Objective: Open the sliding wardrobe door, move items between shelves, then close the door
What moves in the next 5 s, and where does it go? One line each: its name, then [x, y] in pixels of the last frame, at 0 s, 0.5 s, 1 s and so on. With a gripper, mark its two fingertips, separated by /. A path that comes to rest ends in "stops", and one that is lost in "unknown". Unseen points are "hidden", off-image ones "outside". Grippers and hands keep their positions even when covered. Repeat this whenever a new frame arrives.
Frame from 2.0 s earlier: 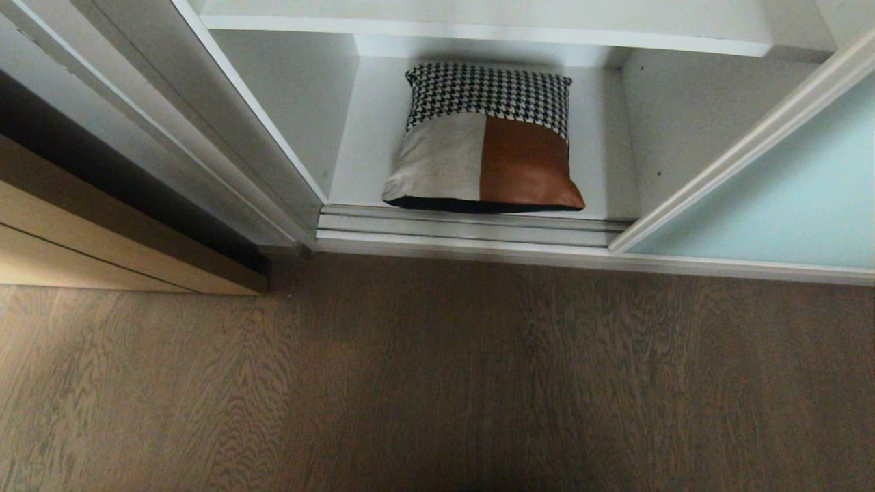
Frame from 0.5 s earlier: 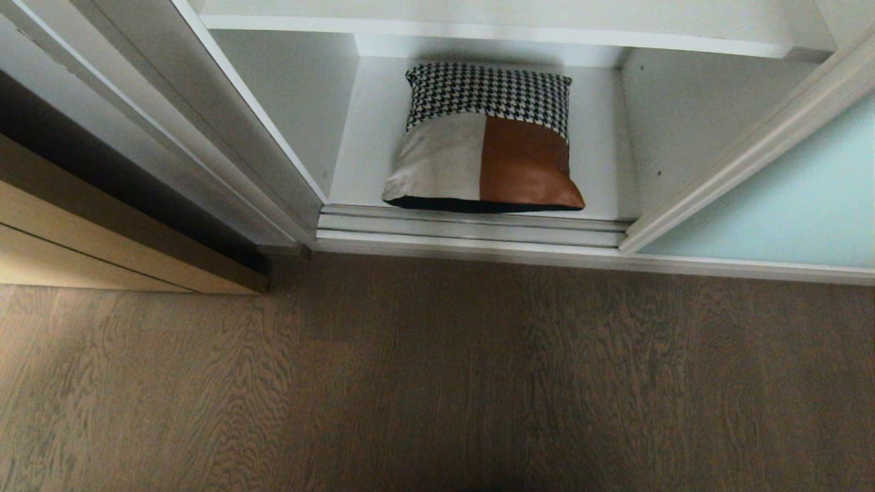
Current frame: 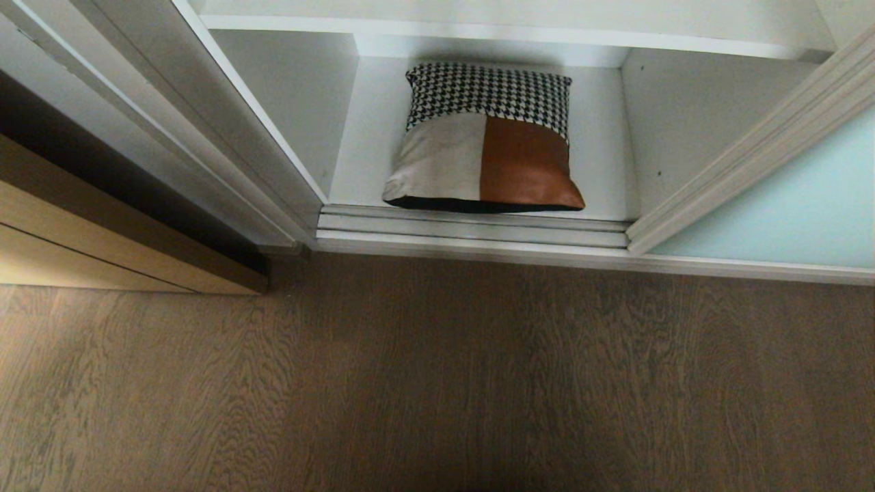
light blue sliding wardrobe door: [796, 193] [798, 195] [798, 195] [796, 193] [788, 185] [774, 170] [764, 159] [756, 153] [743, 146] [725, 139] [693, 130]

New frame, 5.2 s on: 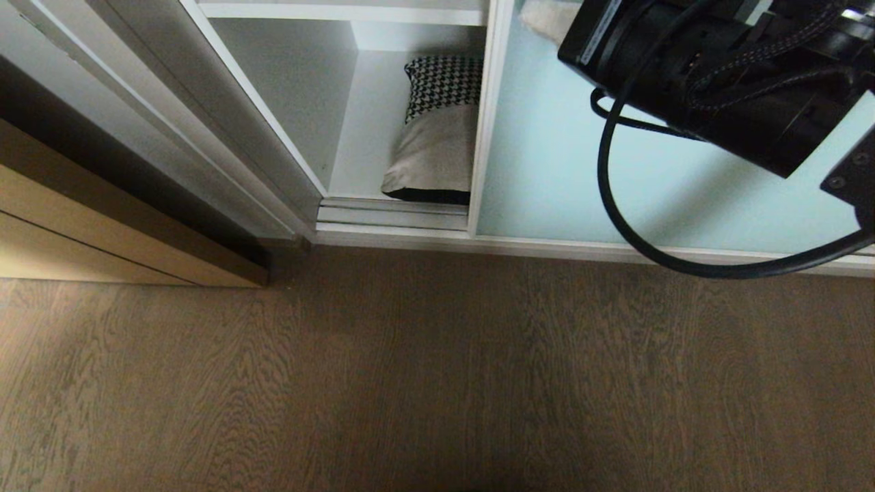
light blue sliding wardrobe door: [678, 126] [629, 120] [597, 115] [574, 111] [553, 107] [541, 105] stops

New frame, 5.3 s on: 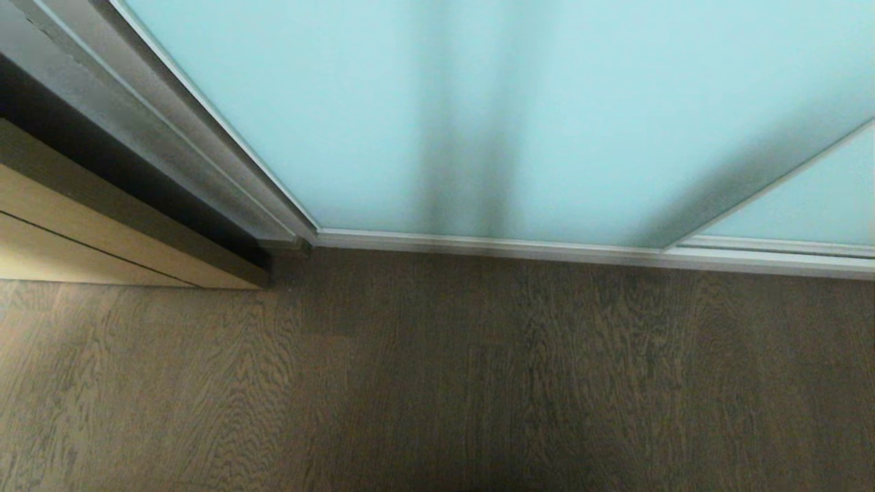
light blue sliding wardrobe door: [539, 104] [539, 104] [539, 104] [539, 104] [539, 104] [539, 104] [540, 104] [552, 107] [566, 110] [586, 114] [612, 119]

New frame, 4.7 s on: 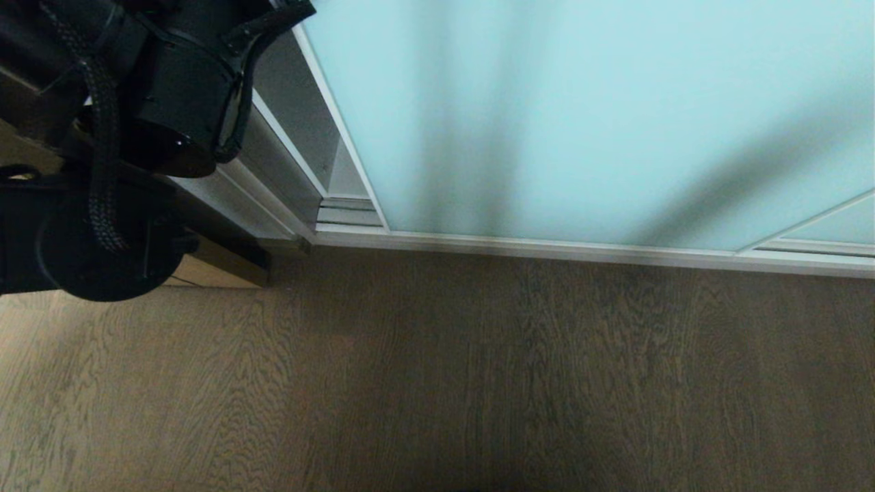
light blue sliding wardrobe door: [596, 116] [628, 121] [660, 124] [687, 129] [705, 133] [718, 136] [730, 140] [739, 144] [745, 146] stops
robot's left gripper: outside outside outside outside outside outside [71, 93]/[73, 93] outside outside outside outside

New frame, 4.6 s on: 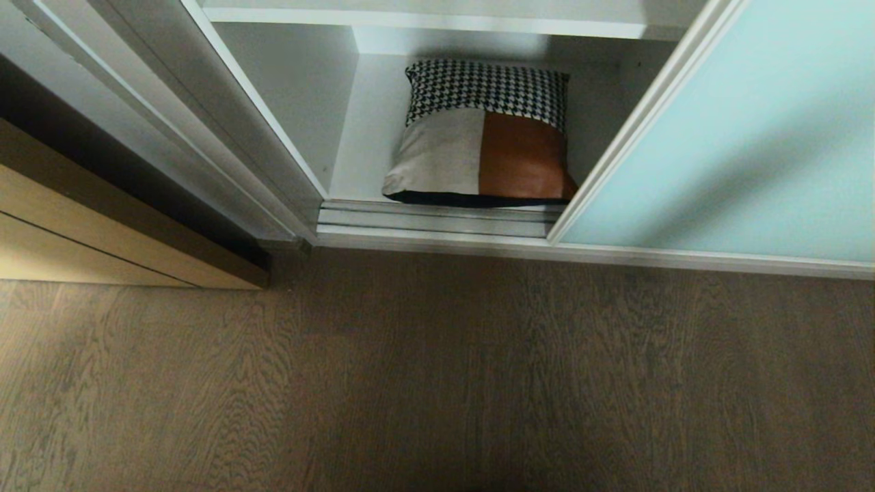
light blue sliding wardrobe door: [749, 148] [749, 148] [749, 148] [749, 148] [749, 148] [749, 148] [749, 148] [749, 147] [750, 147] [759, 152] [771, 161]

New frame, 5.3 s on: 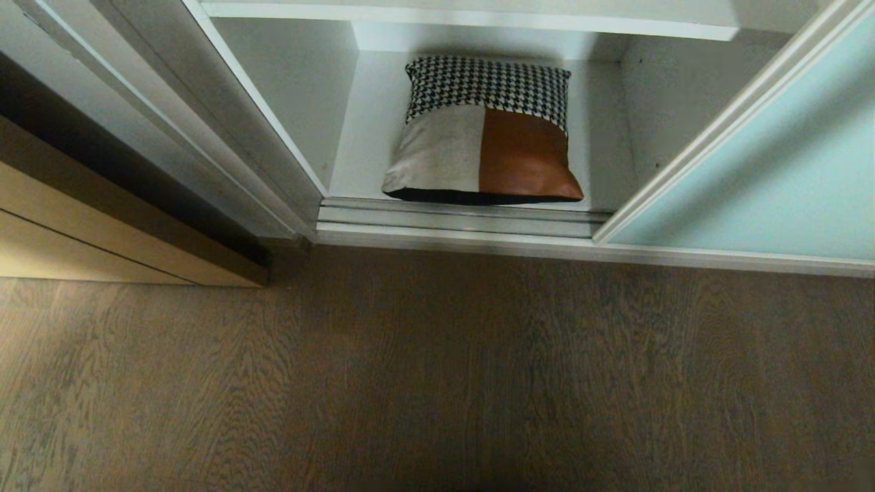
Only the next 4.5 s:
light blue sliding wardrobe door: [777, 168] [784, 178] [787, 181] stops

